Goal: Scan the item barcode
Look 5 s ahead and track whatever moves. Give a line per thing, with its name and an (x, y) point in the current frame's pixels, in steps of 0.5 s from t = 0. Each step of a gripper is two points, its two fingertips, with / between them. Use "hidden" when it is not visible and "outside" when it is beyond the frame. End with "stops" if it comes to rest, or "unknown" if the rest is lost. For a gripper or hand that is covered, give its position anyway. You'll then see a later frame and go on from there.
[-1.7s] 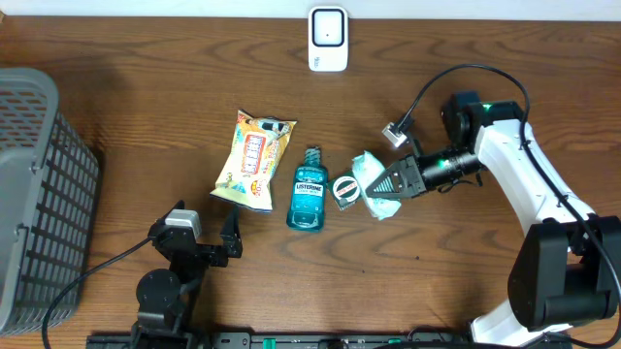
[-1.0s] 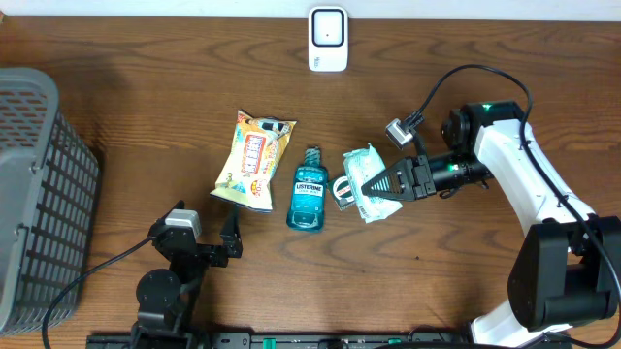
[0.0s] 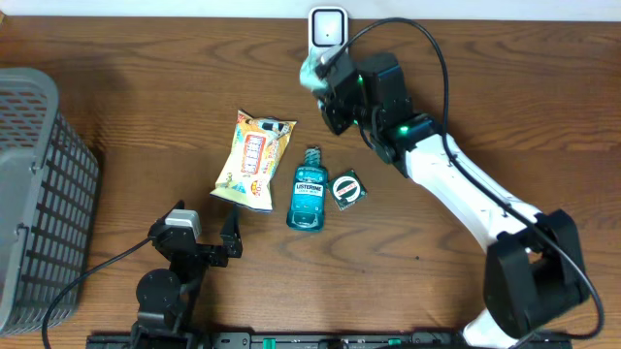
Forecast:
pale teal wipes packet: (318, 72) (311, 25) hidden hidden hidden (600, 147) stops
right gripper: (316, 89)/(322, 81) (308, 34)/(315, 29) (314, 10)/(322, 7) (386, 14)/(394, 12) (543, 31)/(552, 29) (582, 98)/(606, 102) (547, 115)/(580, 129) (435, 126)/(435, 124) (358, 166)/(349, 158) (332, 198)/(363, 178) (337, 196)/(371, 179)

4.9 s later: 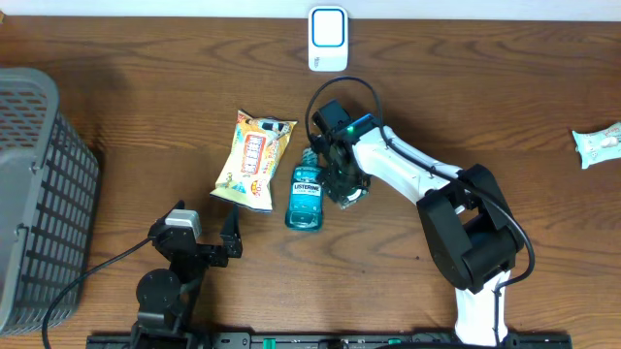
small dark box with round white label: (349, 189) (367, 186) (385, 182) (385, 182) (385, 187) (376, 195) (362, 201) (342, 162) hidden hidden hidden
right gripper: (335, 200)/(366, 181) (344, 180)/(393, 172) (353, 161)/(420, 163) (360, 182)/(417, 176) (366, 187)/(410, 182) (359, 193)/(393, 196) (345, 195)/(378, 206) (328, 156)/(356, 166) (320, 100)/(344, 105) (322, 51)/(346, 51) (339, 11)/(363, 7)

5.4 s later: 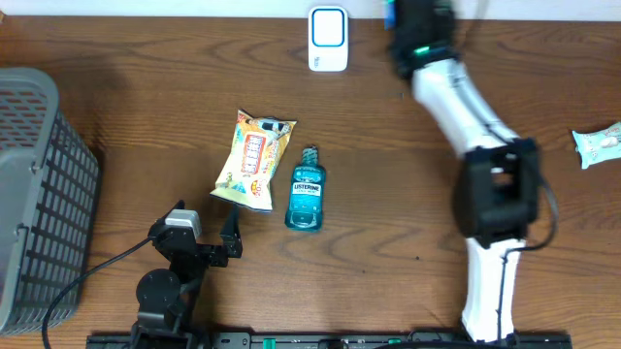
blue Listerine mouthwash bottle: (307, 191) (307, 191) (307, 191) (307, 191) (307, 191) (310, 191) (316, 188) (324, 178) (330, 171) (333, 172) (336, 169)
right gripper: (400, 8)/(427, 6) (563, 95)/(592, 101) (566, 91)/(598, 109) (453, 130)/(492, 137) (340, 169)/(386, 165) (279, 195)/(323, 185) (293, 196)/(326, 184) (309, 187)/(335, 174) (321, 184)/(346, 169) (322, 181)/(347, 167) (324, 174)/(346, 163)

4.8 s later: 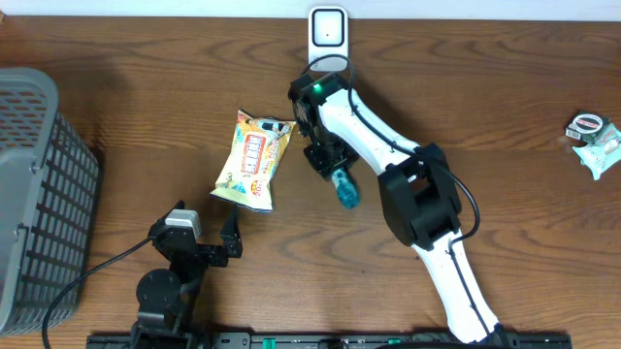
blue Listerine mouthwash bottle: (337, 172) (334, 166) (332, 162) (333, 163) (334, 163) (337, 163) (341, 163) (330, 158) stops
right gripper: (324, 174)/(347, 165) (324, 173)/(345, 160) (322, 171)/(342, 156) (325, 173)/(346, 158) (336, 181)/(357, 166) (340, 181)/(360, 168) (340, 181)/(360, 169) (332, 171)/(349, 158) (334, 154)/(344, 138) (367, 131)/(351, 106) (359, 167)/(343, 143)

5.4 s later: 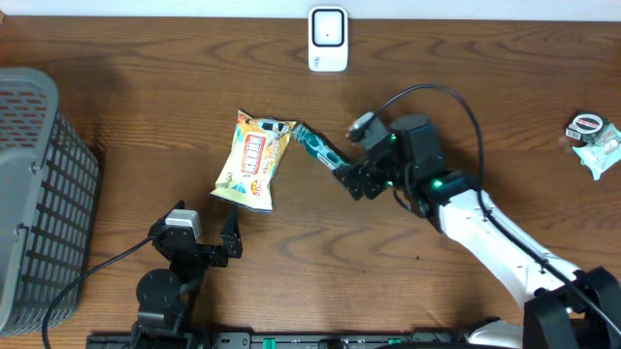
blue Listerine mouthwash bottle: (327, 156) (327, 156) (328, 155) (325, 170) (325, 192) (325, 192) (324, 188) (325, 189) (323, 189) (317, 221) (314, 222)
right gripper: (353, 196)/(336, 173) (345, 202)/(327, 181) (343, 189)/(348, 170) (338, 195)/(349, 178) (340, 208)/(349, 195) (337, 207)/(347, 195) (333, 204)/(344, 190) (339, 212)/(349, 194) (338, 214)/(349, 196) (329, 246)/(341, 228) (326, 237)/(336, 222)

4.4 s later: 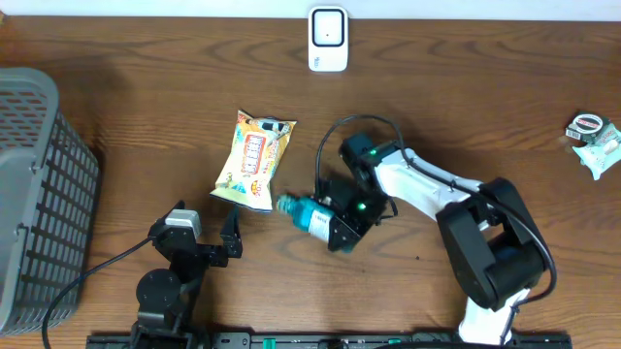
blue Listerine mouthwash bottle: (317, 221) (315, 222) (312, 223) (309, 225) (311, 217) (311, 215) (308, 228) (311, 233) (305, 231) (294, 177) (316, 96)
right gripper: (330, 248)/(342, 230) (327, 239)/(337, 223) (325, 235)/(334, 220) (326, 250)/(340, 229) (327, 244)/(340, 224) (328, 244)/(341, 223) (324, 260)/(334, 236) (329, 255)/(337, 240) (328, 252)/(335, 239) (312, 194)/(318, 179) (319, 110)/(331, 100)

